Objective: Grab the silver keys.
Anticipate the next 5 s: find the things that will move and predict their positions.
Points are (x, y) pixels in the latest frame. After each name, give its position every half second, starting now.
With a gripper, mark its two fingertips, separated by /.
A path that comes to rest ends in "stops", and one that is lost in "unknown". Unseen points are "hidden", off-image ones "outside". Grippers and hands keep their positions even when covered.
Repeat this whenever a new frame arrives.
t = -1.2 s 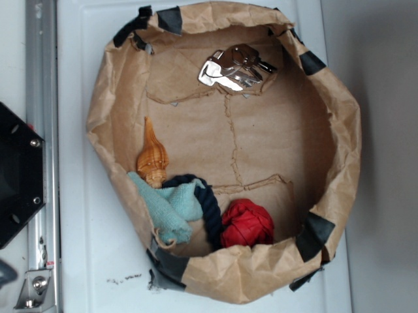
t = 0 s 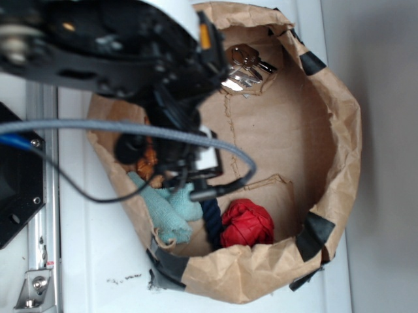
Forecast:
robot's right gripper: (206, 87)/(219, 165) (192, 105)/(233, 162) (191, 110)/(238, 160) (191, 110)/(238, 160) (214, 114)/(260, 158) (232, 89)/(279, 130) (219, 62)/(263, 106) (215, 67)/(249, 117) (216, 69)/(246, 119) (235, 67)/(265, 115) (244, 78)/(263, 107)

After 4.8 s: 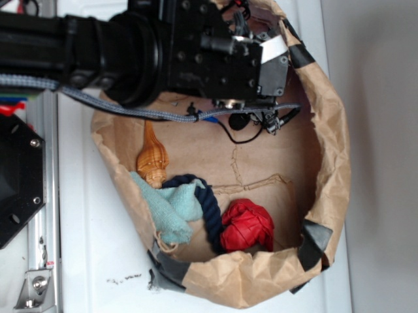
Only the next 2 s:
robot's right gripper: (240, 72)/(266, 112) (245, 84)/(256, 101) (236, 88)/(244, 101) (222, 93)/(231, 106) (236, 82)/(249, 98)

